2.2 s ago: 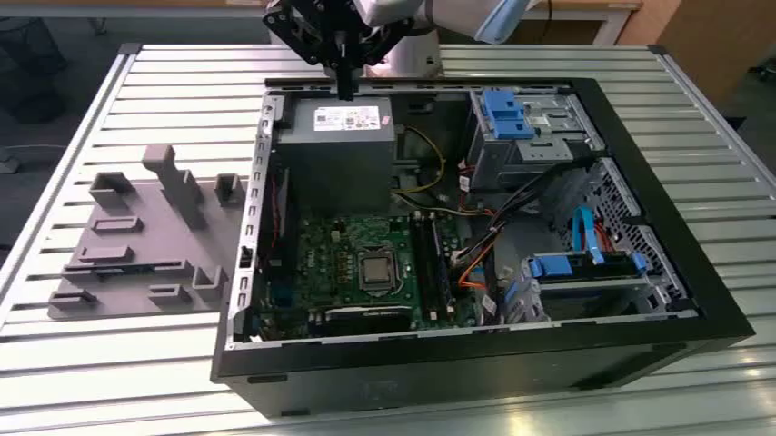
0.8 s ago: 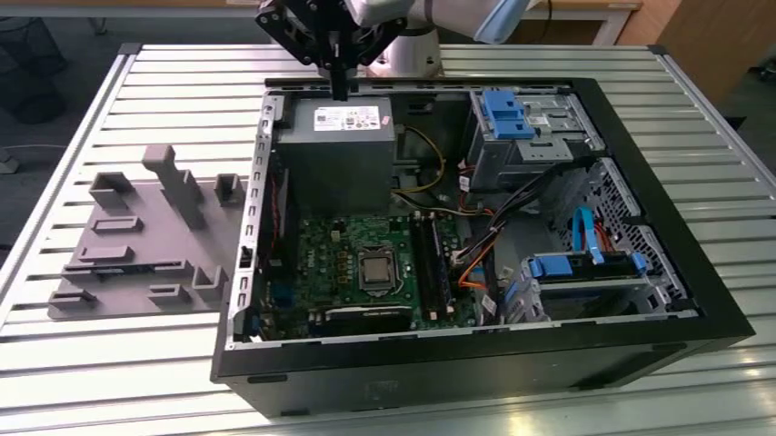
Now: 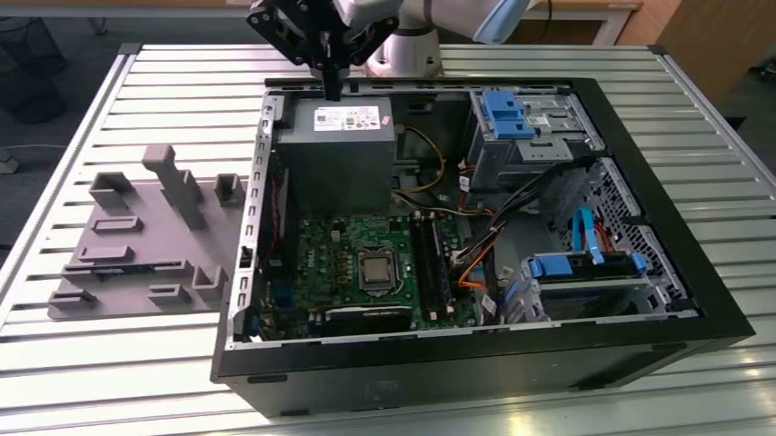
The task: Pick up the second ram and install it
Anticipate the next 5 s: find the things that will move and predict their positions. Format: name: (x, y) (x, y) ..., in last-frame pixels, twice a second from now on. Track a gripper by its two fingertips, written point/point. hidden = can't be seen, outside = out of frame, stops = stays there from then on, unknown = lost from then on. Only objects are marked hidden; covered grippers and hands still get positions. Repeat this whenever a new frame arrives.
gripper: (335, 101)/(334, 101) (331, 101)/(330, 101) (330, 101)/(330, 101) (327, 101)/(326, 101) (323, 101)/(323, 101) (320, 101)/(320, 101) (317, 101)/(316, 101) (313, 102)/(313, 102) (311, 102)/(310, 102) (307, 102)/(307, 102) (304, 102)/(304, 102)

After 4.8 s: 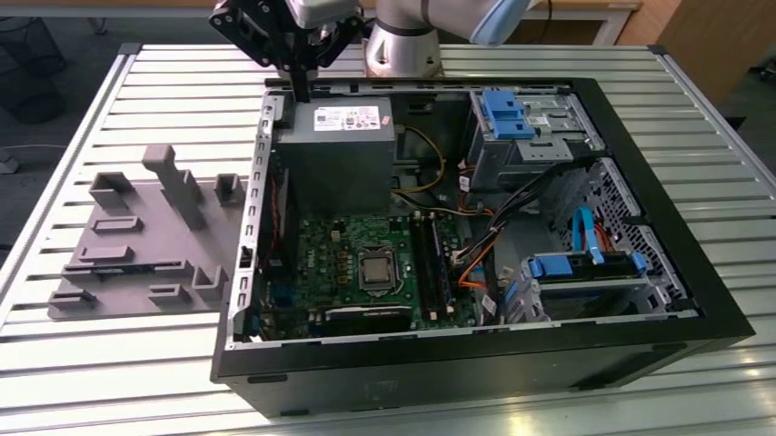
gripper: (306, 102)/(305, 102) (302, 102)/(302, 102) (299, 103)/(298, 103) (295, 103)/(295, 103) (292, 103)/(291, 103) (289, 103)/(288, 103) (285, 104)/(285, 104) (283, 104)/(282, 104) (280, 104)/(279, 104) stops

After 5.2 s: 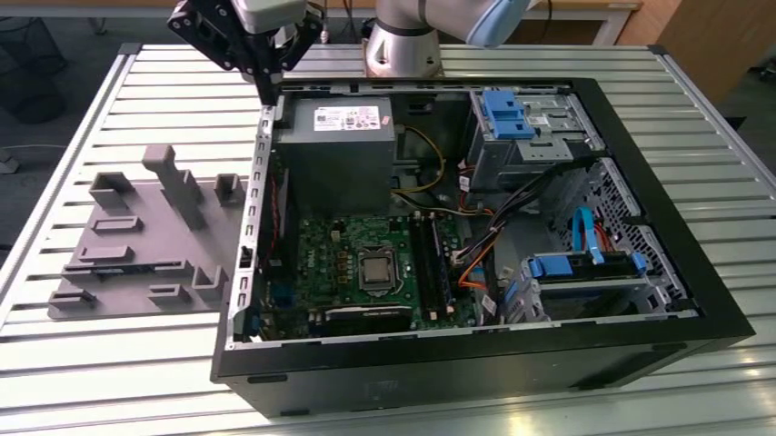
gripper: (273, 105)/(273, 105) (270, 105)/(270, 105) (267, 106)/(267, 106) (263, 106)/(262, 106) (257, 106)/(257, 106) (250, 108)/(249, 108) (242, 112)/(242, 112) (237, 115)/(236, 115) stops

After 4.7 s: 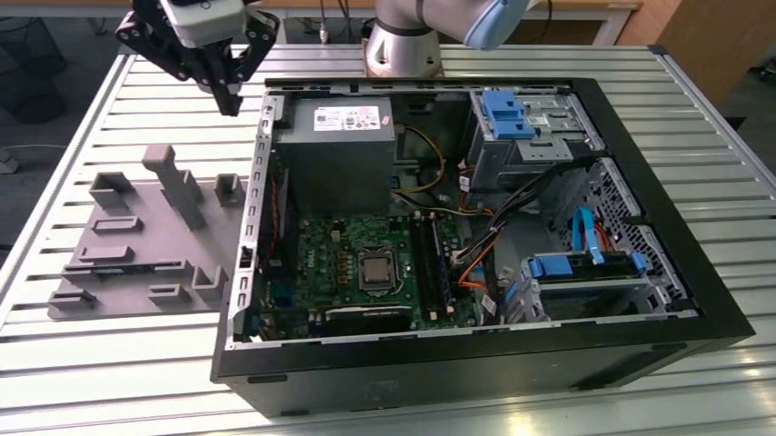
gripper: (234, 115)/(234, 115) (228, 116)/(227, 116) (222, 116)/(221, 116) (217, 116)/(216, 116) (211, 116)/(211, 116) (207, 116)/(206, 116) (207, 116)/(206, 116) (206, 116)/(205, 116) (201, 117)/(201, 117) (195, 117)/(195, 117) (190, 117)/(190, 117)

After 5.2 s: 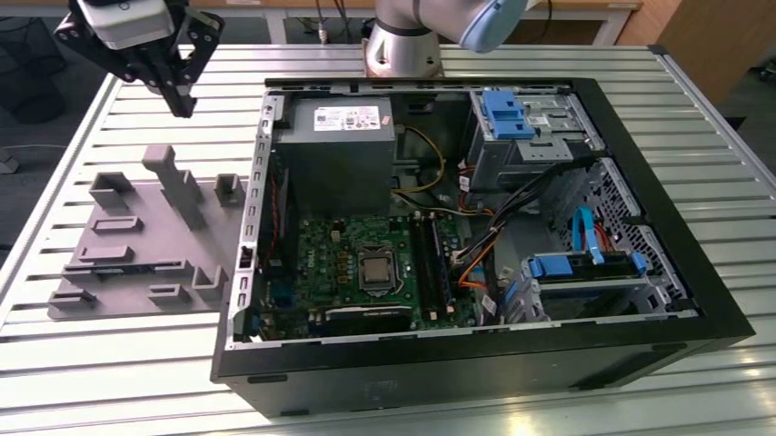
gripper: (188, 117)/(188, 117) (183, 117)/(182, 117) (178, 117)/(177, 117) (173, 117)/(173, 117) (167, 118)/(167, 118) (161, 121)/(160, 121) (154, 127)/(153, 127) (142, 131)/(142, 131) (130, 136)/(129, 136) (119, 141)/(118, 141) (107, 144)/(107, 144)

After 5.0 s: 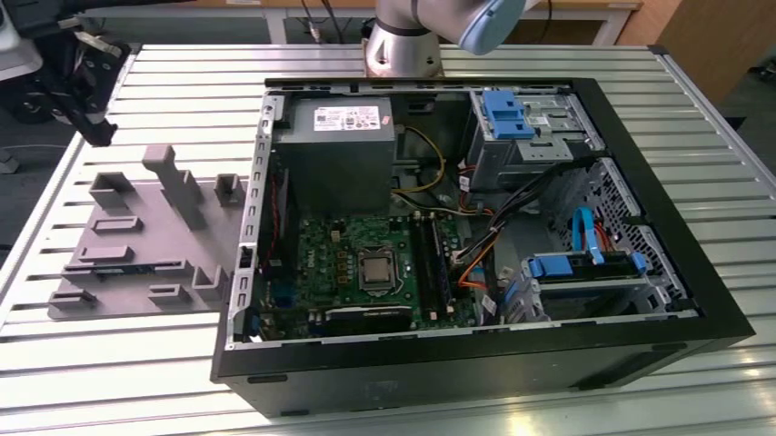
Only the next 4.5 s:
gripper: (107, 144)/(107, 144) (95, 149)/(94, 149) (78, 152)/(78, 152) (64, 153)/(64, 153) (58, 154)/(57, 154) stops

